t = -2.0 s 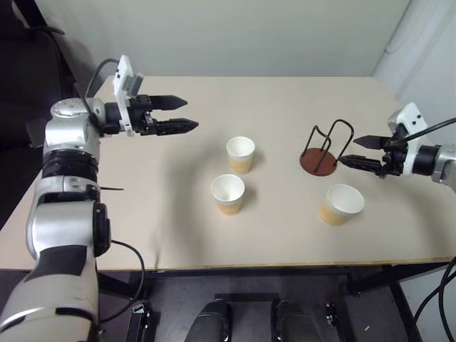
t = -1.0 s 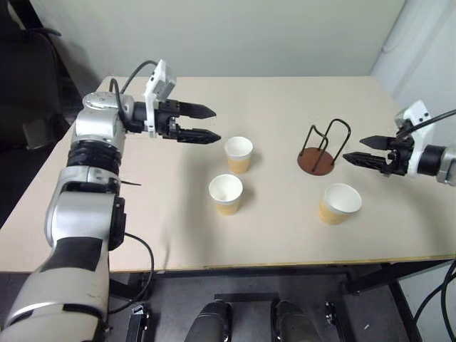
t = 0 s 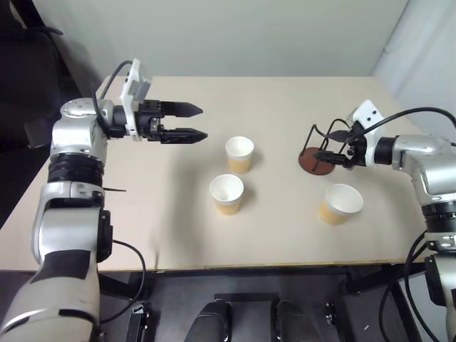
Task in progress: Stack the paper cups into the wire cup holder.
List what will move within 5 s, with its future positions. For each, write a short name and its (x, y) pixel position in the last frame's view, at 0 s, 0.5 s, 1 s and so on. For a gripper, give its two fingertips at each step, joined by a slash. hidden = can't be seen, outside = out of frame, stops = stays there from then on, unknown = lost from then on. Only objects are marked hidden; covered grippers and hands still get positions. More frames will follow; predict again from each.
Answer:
wire cup holder with brown base: (323, 150) (323, 150) (323, 150) (322, 151) (310, 155) (289, 164) (278, 171) (272, 172) stops
left gripper: (203, 111)/(208, 135) (207, 112)/(210, 137) (211, 114)/(213, 139) (211, 115)/(212, 140) (211, 116)/(212, 141) (211, 117)/(212, 142) (209, 117)/(211, 141) (209, 116)/(210, 141) (207, 118)/(209, 143) (209, 118)/(211, 143) (205, 126)/(205, 152)
right gripper: (326, 136)/(313, 155) (327, 137)/(313, 155) (327, 138)/(313, 155) (320, 144)/(310, 155) (303, 155)/(300, 160) (283, 166)/(281, 170) (272, 175)/(270, 179) (266, 176)/(264, 180) (269, 173)/(263, 187) (276, 174)/(271, 194) (297, 155)/(291, 176)

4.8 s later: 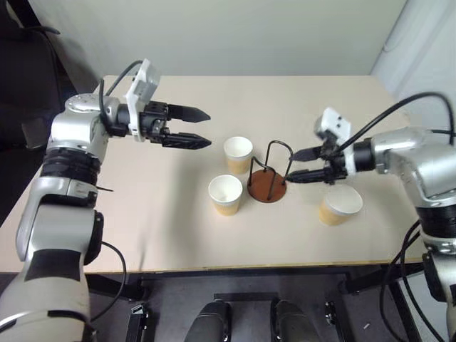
paper cup: (240, 155) (240, 155) (240, 155) (240, 155) (243, 155) (244, 155) (245, 155) (247, 152) (249, 150) (247, 138) (259, 113)
left gripper: (211, 118)/(212, 143) (196, 137)/(195, 166) (216, 134)/(211, 165) (220, 134)/(215, 164) (233, 128)/(226, 155) (240, 132)/(227, 157) (240, 140)/(225, 162) (240, 144)/(231, 157) (241, 148)/(236, 152) (239, 137)/(234, 142) (252, 116)/(247, 122)
right gripper: (289, 158)/(284, 178) (309, 151)/(302, 172) (323, 148)/(316, 169) (331, 136)/(323, 161) (340, 129)/(331, 154) (347, 126)/(338, 150) (349, 126)/(340, 150) (348, 127)/(339, 151) (348, 128)/(338, 152) (351, 129)/(341, 154) (358, 140)/(351, 162)

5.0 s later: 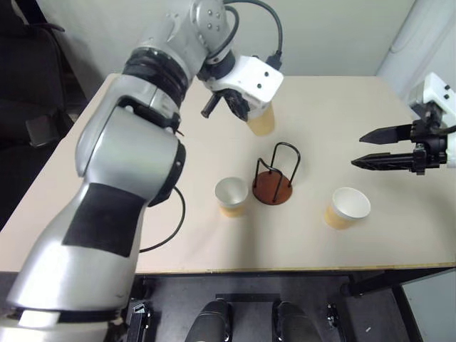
wire cup holder with brown base: (274, 175) (277, 177) (278, 177) (278, 177) (278, 179) (279, 183) (279, 185) stops
paper cup: (259, 113) (278, 126) (280, 131) (282, 135) (281, 139) (280, 142) (283, 142) (285, 141) (285, 150) (283, 166) (280, 183)
left gripper: (252, 116)/(247, 122) (270, 126)/(264, 132) (272, 131)/(267, 137) (274, 135)/(268, 140) (273, 139)/(267, 144) (272, 142)/(265, 147) (273, 141)/(267, 146) (275, 140)/(269, 145) (277, 143)/(266, 150) (279, 145)/(259, 156) (282, 148)/(251, 163)
right gripper: (358, 140)/(351, 162) (360, 142)/(352, 164) (362, 141)/(354, 163) (363, 141)/(354, 163) (365, 138)/(355, 159) (366, 133)/(356, 155) stops

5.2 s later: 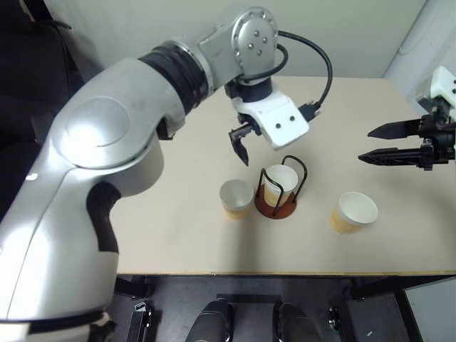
paper cup: (235, 199) (235, 199) (235, 199) (235, 199) (235, 199) (235, 199) (235, 199) (236, 199) (238, 198) (242, 158) (263, 125)
left gripper: (288, 147)/(247, 167) (244, 148)/(216, 173) (209, 159)/(188, 188) (211, 180)/(178, 201) (218, 182)/(182, 199) (227, 189)/(191, 205) (235, 195)/(200, 208) (240, 203)/(209, 213) (234, 201)/(223, 205) (235, 161)/(229, 165) (255, 133)/(249, 137)
right gripper: (367, 135)/(358, 157) (364, 154)/(356, 177) (361, 165)/(355, 189) (365, 172)/(359, 196) (364, 164)/(359, 190) (343, 154)/(340, 183) (343, 152)/(339, 181) (342, 150)/(338, 179) (339, 138)/(334, 167) (343, 128)/(340, 156) (352, 125)/(348, 152)

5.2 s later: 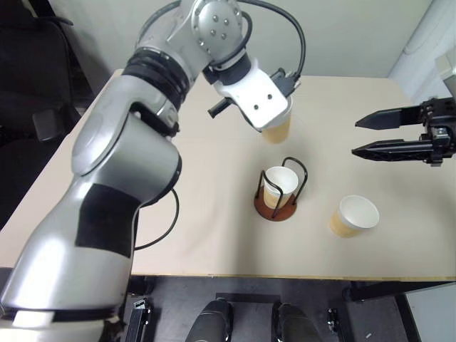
paper cup: (274, 118) (278, 133) (281, 147) (283, 152) (283, 159) (281, 162) (279, 169) (277, 180) stops
left gripper: (266, 128)/(260, 133) (269, 142)/(263, 146) (272, 154)/(266, 159) (273, 159)/(267, 163) (273, 164)/(266, 168) (270, 166)/(264, 170) (284, 149)/(272, 164) (310, 115)/(288, 151) (294, 106)/(276, 145) (270, 114)/(257, 150) (253, 103)/(246, 141)
right gripper: (355, 125)/(351, 152) (357, 127)/(353, 154) (358, 129)/(354, 156) (359, 130)/(355, 157) (361, 129)/(357, 155) (361, 130)/(356, 157) (361, 139)/(356, 165) (361, 155)/(356, 179) (364, 173)/(358, 197) (366, 196)/(362, 222) (354, 205)/(354, 231)

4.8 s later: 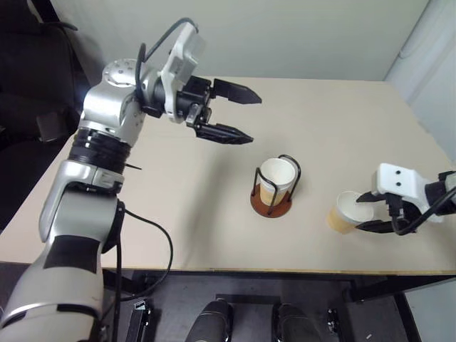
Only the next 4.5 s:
paper cup: (351, 212) (351, 212) (345, 194) (333, 151) (302, 142) (291, 156) (290, 163) (286, 167) (280, 171) (274, 175)
left gripper: (261, 102)/(254, 140) (243, 109)/(237, 144) (237, 118)/(232, 150) (231, 123)/(229, 152) (230, 126)/(227, 154) (231, 126)/(227, 154) (231, 126)/(228, 154) (220, 118)/(221, 143) (201, 106)/(209, 125) (182, 93)/(197, 106)
right gripper: (356, 201)/(355, 227) (353, 211)/(351, 231) (349, 199)/(342, 210) (339, 156)/(329, 168) (309, 147)/(299, 160) (297, 160)/(290, 172) (295, 168)/(289, 180) (306, 162)/(298, 174) (326, 149)/(314, 163) (345, 135)/(329, 152)

